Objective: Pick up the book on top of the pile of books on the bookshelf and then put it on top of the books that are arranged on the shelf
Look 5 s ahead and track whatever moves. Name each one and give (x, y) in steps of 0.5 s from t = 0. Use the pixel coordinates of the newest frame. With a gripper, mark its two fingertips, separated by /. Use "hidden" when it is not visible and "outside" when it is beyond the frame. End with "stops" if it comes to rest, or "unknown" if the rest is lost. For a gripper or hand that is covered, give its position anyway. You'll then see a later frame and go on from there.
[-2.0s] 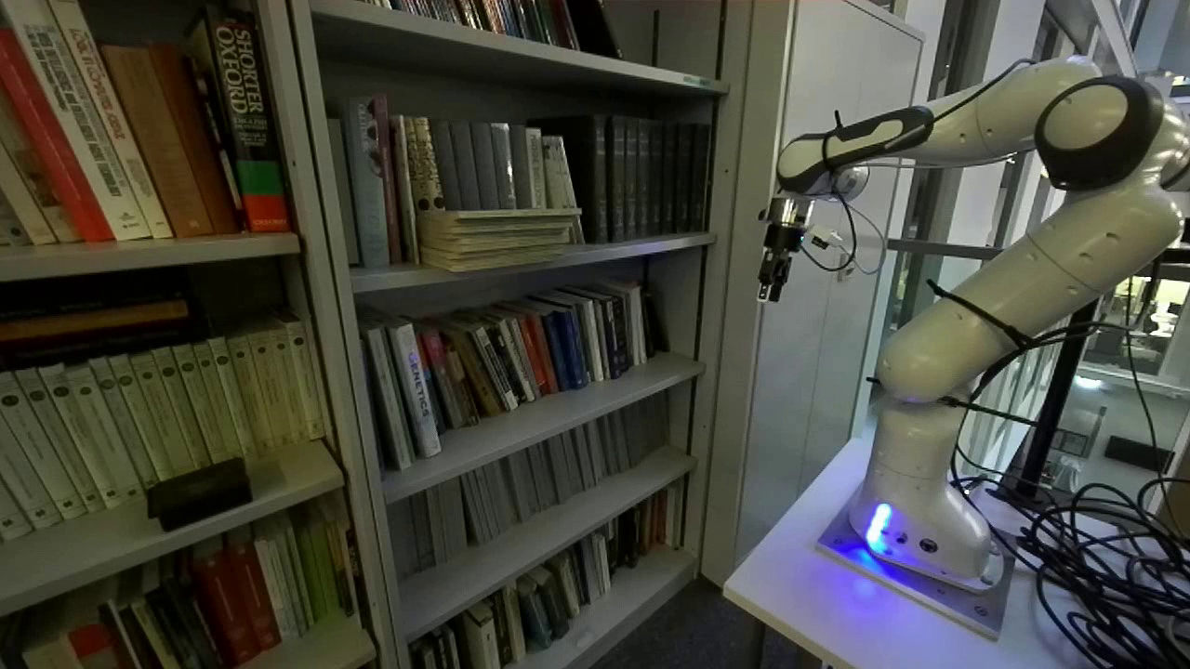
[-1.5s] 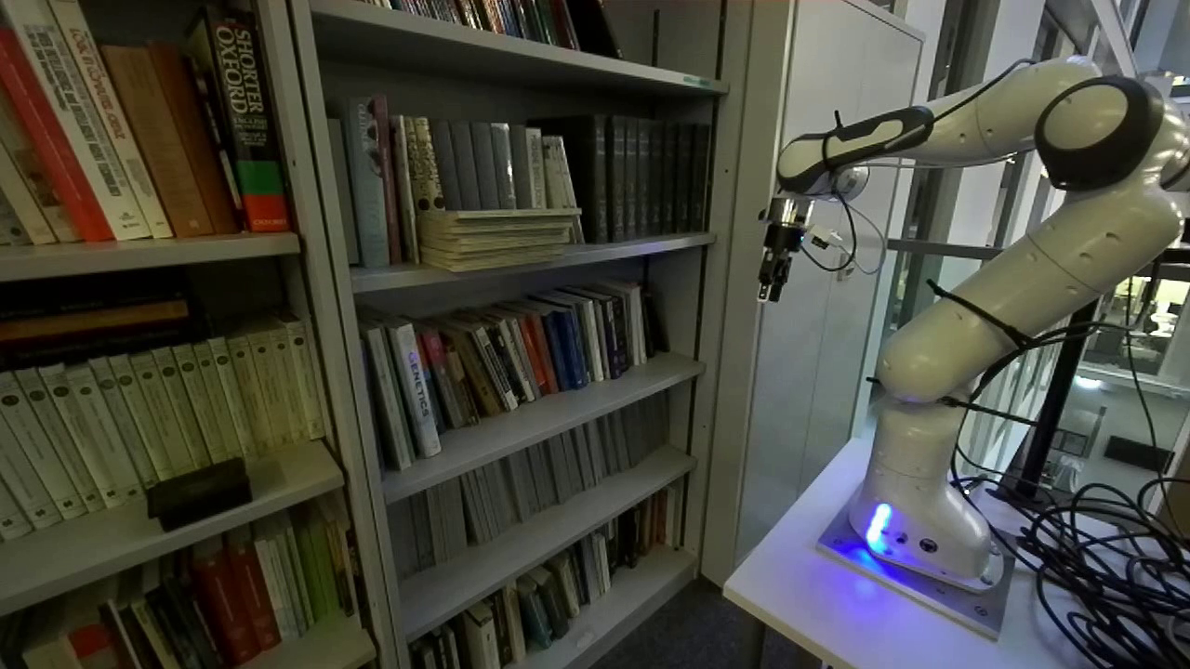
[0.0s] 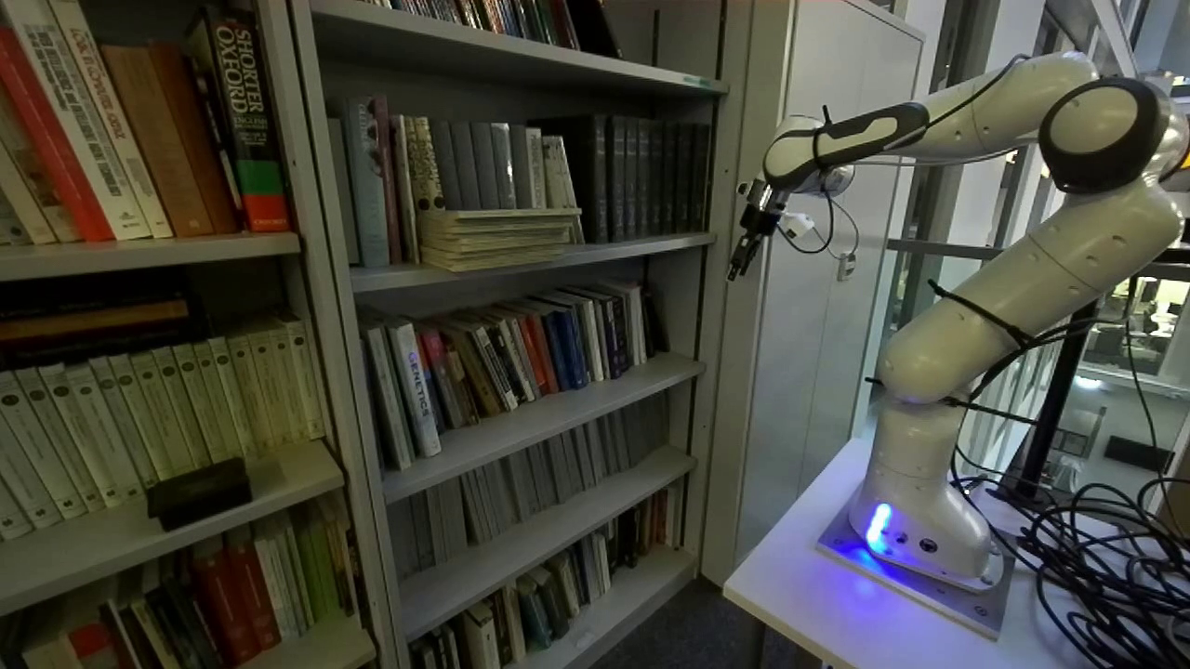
gripper: (740, 274)/(730, 281) (738, 271)/(729, 279) (717, 246)/(714, 264) (700, 235)/(703, 259) (698, 231)/(702, 256) (677, 200)/(686, 231) (647, 179)/(661, 215) (631, 168)/(641, 207) (623, 177)/(633, 218) (620, 180)/(630, 220) (609, 194)/(623, 235)

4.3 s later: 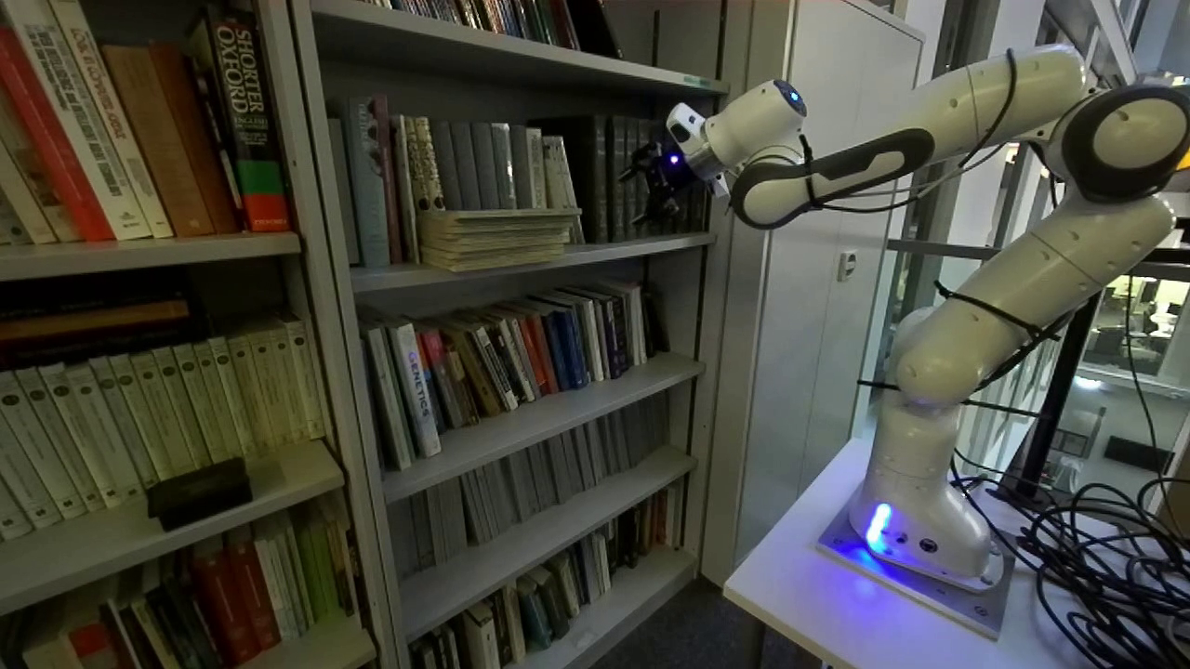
gripper: (620, 180)/(630, 220) (615, 187)/(627, 227) (605, 198)/(620, 240) (605, 192)/(615, 236) (591, 186)/(602, 231) (578, 185)/(591, 228) (576, 203)/(581, 221) stops

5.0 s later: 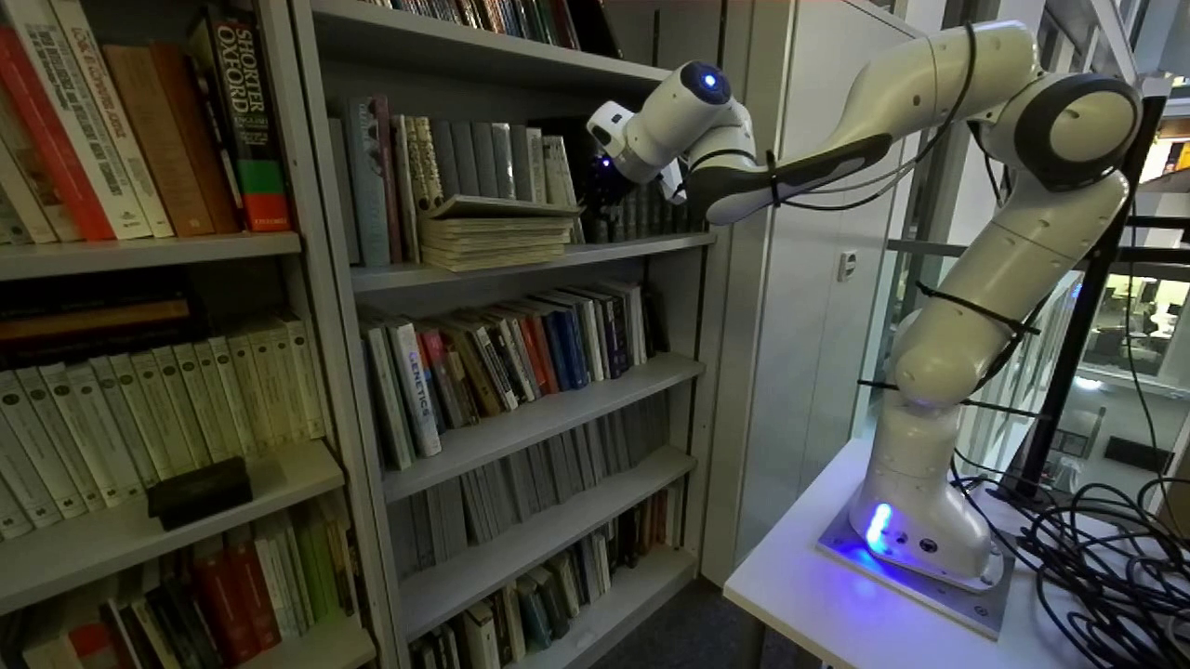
gripper: (579, 208)/(580, 213) (582, 206)/(583, 212) (580, 200)/(584, 219) (575, 191)/(586, 233) (565, 192)/(577, 236) (552, 179)/(563, 224) (546, 184)/(555, 221) (544, 182)/(555, 226) (543, 185)/(554, 226) (543, 197)/(549, 219) (544, 200)/(548, 215)

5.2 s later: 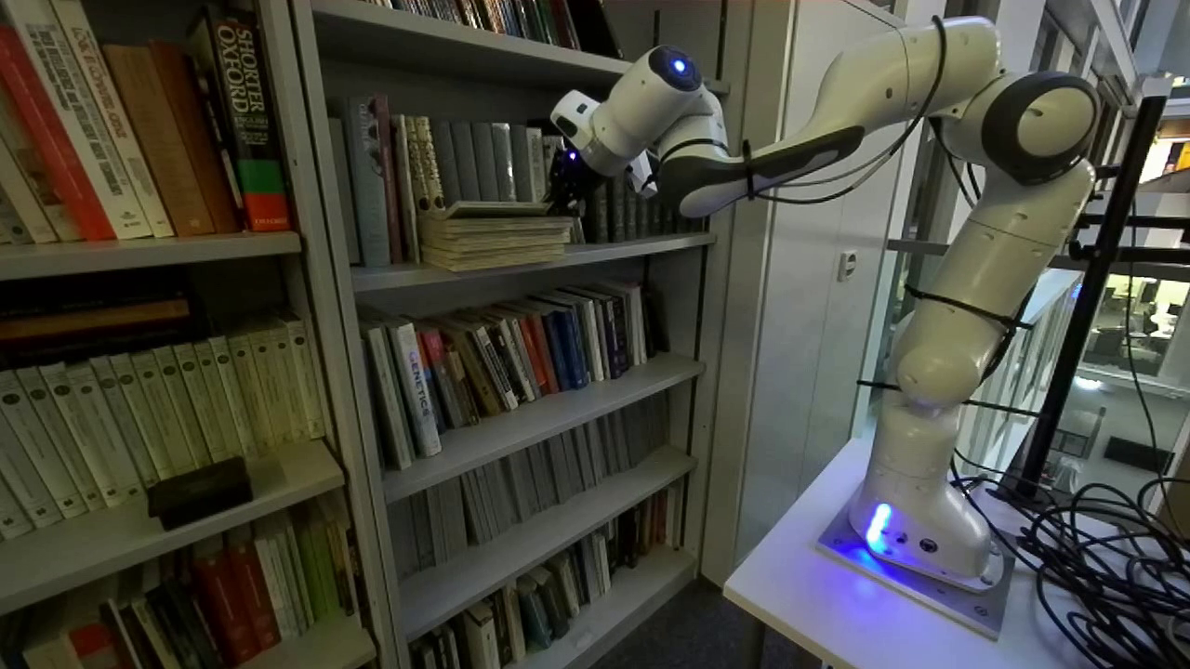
gripper: (544, 204)/(546, 210) (544, 197)/(545, 203) (544, 197)/(545, 203) (556, 206)/(558, 212) (565, 205)/(566, 211) (564, 203)/(567, 213) (561, 189)/(573, 225) (555, 187)/(571, 232) (545, 186)/(561, 232) stops

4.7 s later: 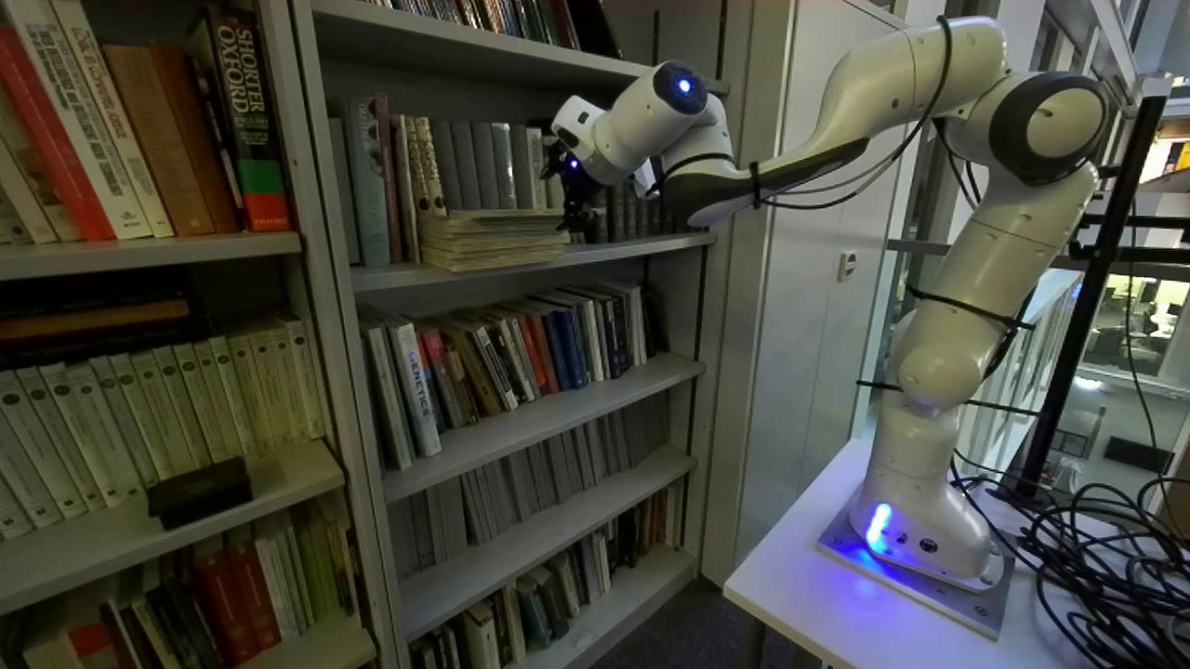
thin cream book: (506, 214) (506, 214) (506, 214) (506, 211) (511, 205) (522, 174) (542, 150) (565, 129) (588, 108) (598, 94) (602, 95)
gripper: (543, 177)/(555, 224) (545, 180)/(555, 226) (547, 190)/(554, 223) (548, 209)/(550, 216) (550, 203)/(551, 209) (561, 164)/(562, 171) (583, 118)/(583, 125) (611, 92)/(611, 100) (621, 95)/(621, 102) (629, 84)/(629, 91) (635, 80)/(635, 87)

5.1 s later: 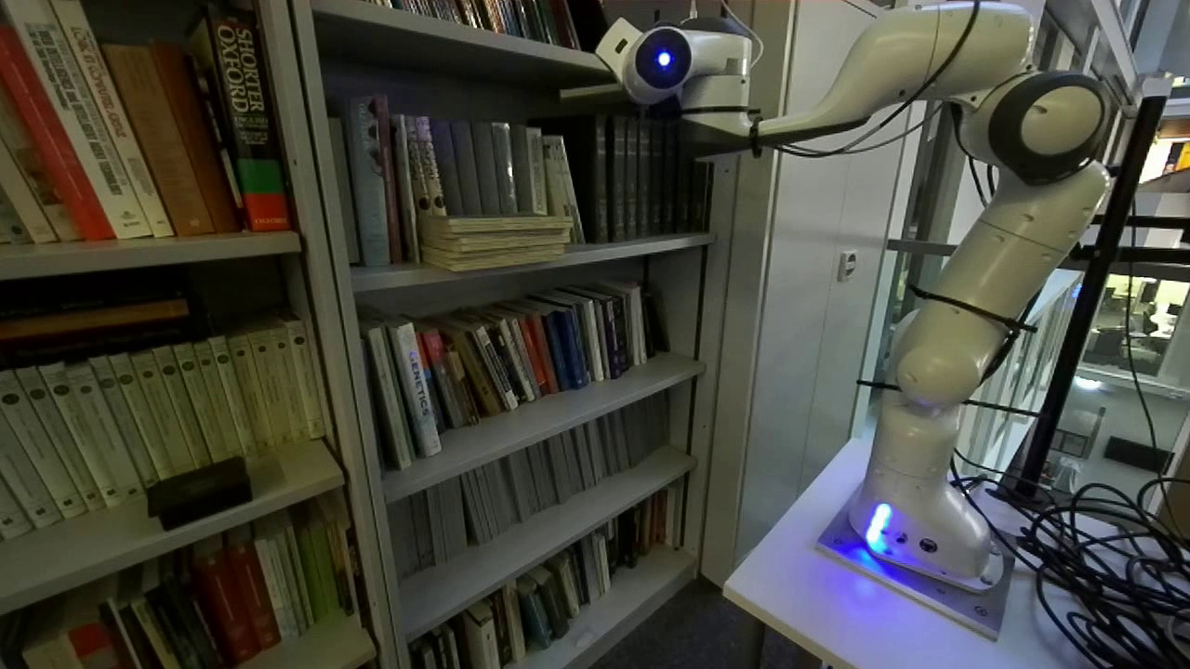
thin cream book: (602, 95) (586, 106) (577, 108) (581, 109) stops
gripper: (634, 81)/(635, 88) (614, 97)/(615, 103) (609, 105)/(609, 111) (615, 100)/(616, 107) (621, 104)/(622, 110) (620, 104)/(621, 110) (620, 104)/(621, 110) (632, 103)/(633, 108) (635, 106)/(635, 112) (626, 108)/(626, 113) (621, 108)/(622, 114)

